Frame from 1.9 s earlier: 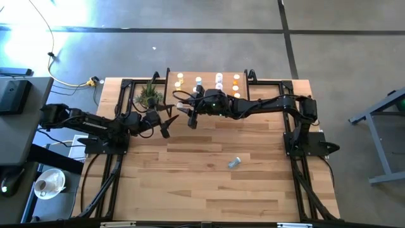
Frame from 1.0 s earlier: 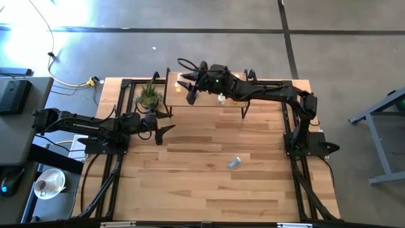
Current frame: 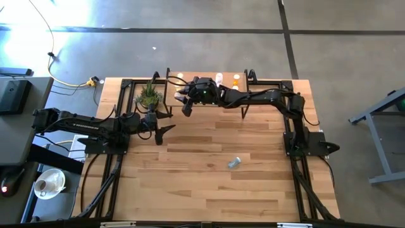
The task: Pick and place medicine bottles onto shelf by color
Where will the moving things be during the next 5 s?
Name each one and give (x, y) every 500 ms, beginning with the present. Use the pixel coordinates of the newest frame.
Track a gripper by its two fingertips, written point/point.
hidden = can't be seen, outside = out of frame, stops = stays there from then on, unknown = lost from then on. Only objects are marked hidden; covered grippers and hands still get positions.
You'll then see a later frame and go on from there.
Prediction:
robot's right gripper: (176, 97)/(177, 93) (175, 97)/(177, 93) (171, 94)/(173, 89) (170, 90)/(173, 86) (174, 92)/(177, 89) (174, 96)/(178, 93) (174, 96)/(178, 92) (174, 95)/(179, 91) (172, 95)/(177, 90) (170, 92)/(175, 86) (174, 99)/(177, 93)

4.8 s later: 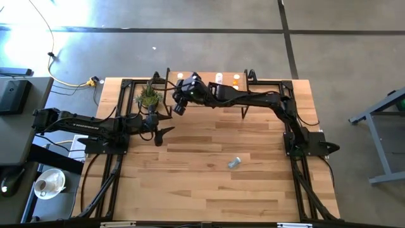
robot's right gripper: (173, 93)/(176, 87) (183, 105)/(185, 98) (195, 119)/(196, 111) (201, 131)/(203, 123) (210, 140)/(212, 133) (220, 144)/(222, 137) (234, 138)/(238, 133) (237, 141)/(241, 136) (233, 148)/(235, 140) (234, 163)/(233, 155) (234, 168)/(233, 161)

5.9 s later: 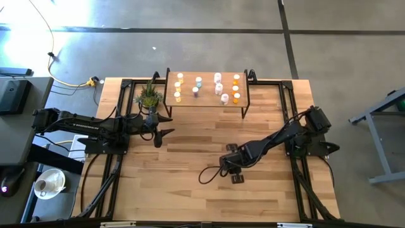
robot's left gripper: (173, 120)/(175, 129) (173, 121)/(175, 129) (175, 125)/(175, 135) (176, 135)/(174, 145) (184, 146)/(183, 155) (197, 150)/(194, 156) (199, 148)/(197, 153) stops
robot's right gripper: (228, 169)/(227, 166) (218, 166)/(219, 163) (203, 155)/(204, 153) (193, 145)/(195, 145) (192, 143)/(194, 144) (192, 143)/(194, 144) (192, 143)/(194, 144) (192, 143)/(194, 144) (192, 144)/(194, 144) (192, 143)/(194, 143) (191, 141)/(194, 140)

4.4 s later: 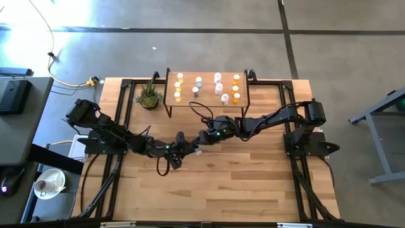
teal medicine bottle with white cap: (196, 149) (196, 149) (195, 148) (196, 136) (196, 123) (196, 115) (199, 116) (199, 115) (199, 115) (199, 115) (199, 106)
robot's left gripper: (198, 147)/(198, 149) (198, 148)/(197, 151) (197, 146)/(197, 149) (198, 138)/(198, 142) (198, 122)/(199, 125) (197, 113)/(199, 117) (201, 113)/(202, 117) (201, 113)/(202, 116) (200, 112)/(202, 116) (200, 110)/(202, 117) (191, 104)/(196, 113)
robot's right gripper: (192, 143)/(194, 144) (191, 141)/(194, 141) (192, 137)/(194, 134) (197, 127)/(199, 122) (199, 124)/(200, 117) (200, 113)/(201, 105) (201, 116)/(201, 107) (200, 118)/(200, 110) (200, 116)/(200, 111) (200, 115)/(200, 111) (201, 109)/(201, 105)

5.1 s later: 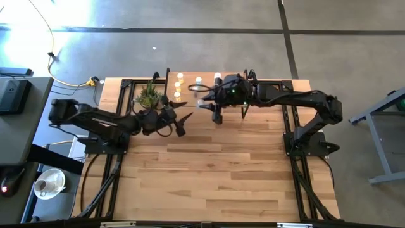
teal medicine bottle with white cap: (199, 104) (196, 82) (189, 90) (191, 94) (192, 98) (193, 96) (195, 96) (198, 95) (201, 95) (205, 94) (200, 100)
robot's left gripper: (189, 103)/(194, 113) (173, 100)/(178, 109) (170, 109)/(175, 117) stops
robot's right gripper: (201, 107)/(201, 103) (198, 85)/(199, 81) (189, 91)/(191, 87) (188, 96)/(189, 92) (190, 100)/(191, 96) (192, 96)/(193, 92) (193, 96)/(194, 92) (194, 98)/(195, 94) (200, 97)/(201, 93) (209, 90)/(209, 86) (198, 100)/(199, 96)

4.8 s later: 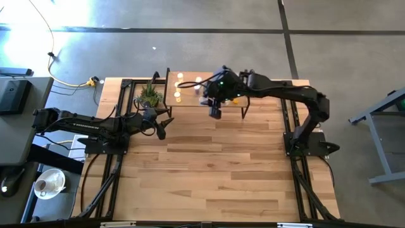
robot's right gripper: (203, 103)/(204, 98) (196, 98)/(197, 94) (196, 100)/(197, 96) (196, 99)/(198, 95) (196, 99)/(198, 93) (201, 95)/(203, 89) (216, 89)/(218, 83) (238, 87)/(241, 78) (233, 97)/(234, 88) (229, 100)/(230, 92) (226, 102)/(226, 94)

